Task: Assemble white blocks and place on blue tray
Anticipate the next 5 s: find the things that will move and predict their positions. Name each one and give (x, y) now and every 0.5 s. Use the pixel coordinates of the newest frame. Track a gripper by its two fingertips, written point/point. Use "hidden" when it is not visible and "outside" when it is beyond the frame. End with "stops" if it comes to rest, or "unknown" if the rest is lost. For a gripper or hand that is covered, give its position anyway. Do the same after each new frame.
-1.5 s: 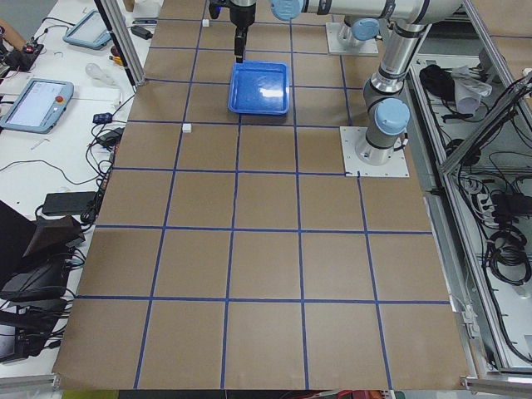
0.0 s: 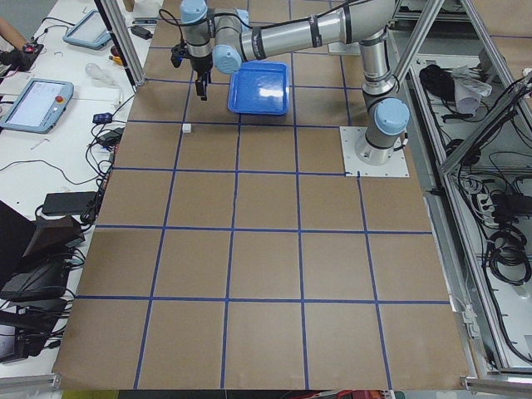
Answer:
small white block: (187, 128) (187, 128) (187, 128) (187, 128) (187, 128) (188, 126) (192, 119) (204, 109) (225, 96) (246, 86) (257, 85)
left gripper: (204, 101)/(204, 94) (198, 111)/(198, 104) (193, 121)/(193, 115) (187, 132)/(187, 125) (186, 133)/(187, 127) (187, 131)/(187, 126) (190, 124)/(191, 119) (202, 114)/(203, 109) (224, 101)/(224, 96) (244, 91)/(244, 86) (255, 89)/(255, 84)
right gripper: outside outside outside outside outside (205, 9)/(222, 10) (202, 13)/(218, 13) (199, 16)/(216, 17) (198, 19)/(215, 19) (199, 21)/(214, 21) (201, 21)/(211, 21)

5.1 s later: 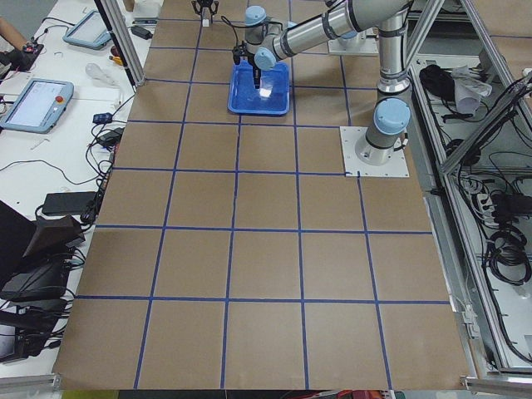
small white block: (205, 22) (208, 19) (210, 16) (217, 21) (221, 25) hidden hidden hidden hidden hidden hidden
left gripper: (257, 89)/(257, 84) (258, 91)/(258, 86) (260, 93)/(260, 88) (257, 93)/(258, 87) (253, 95)/(254, 88) (248, 98)/(249, 91) (248, 102)/(248, 95) (250, 102)/(250, 96) (253, 101)/(253, 94) stops
right gripper: (202, 22)/(210, 22) (204, 19)/(212, 19) (207, 16)/(214, 16) (213, 20)/(221, 20) (223, 28)/(231, 28) (237, 38)/(245, 38) (246, 48)/(254, 48) (249, 57)/(258, 57) (251, 65)/(259, 65) (252, 72)/(260, 72) (252, 74)/(261, 74)

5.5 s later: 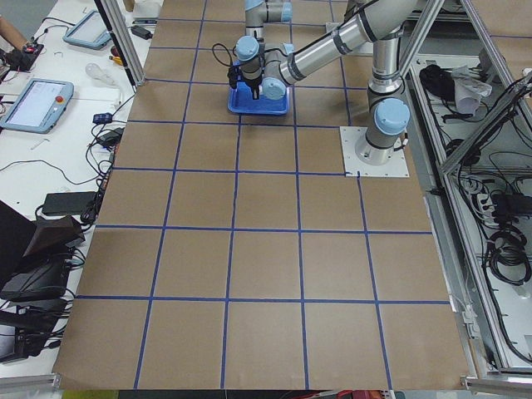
right gripper: (253, 75)/(261, 75) (253, 76)/(262, 76) (254, 77)/(262, 77) (254, 77)/(262, 77) (255, 78)/(263, 78) (254, 75)/(265, 75) (252, 67)/(266, 67) (249, 53)/(265, 53) (249, 38)/(259, 36) (252, 21)/(251, 15) outside

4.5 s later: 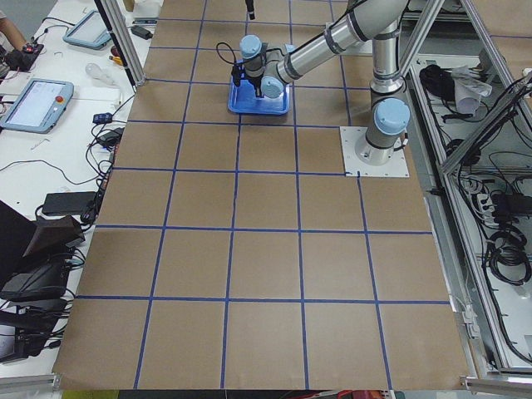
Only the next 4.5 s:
left gripper: (259, 97)/(259, 91) (260, 96)/(260, 90) (260, 95)/(260, 89) (257, 92)/(257, 86) (251, 88)/(251, 82) (242, 84)/(242, 77) (240, 74)/(240, 68) (241, 66)/(241, 60) (243, 63)/(243, 58) (244, 62)/(244, 57)

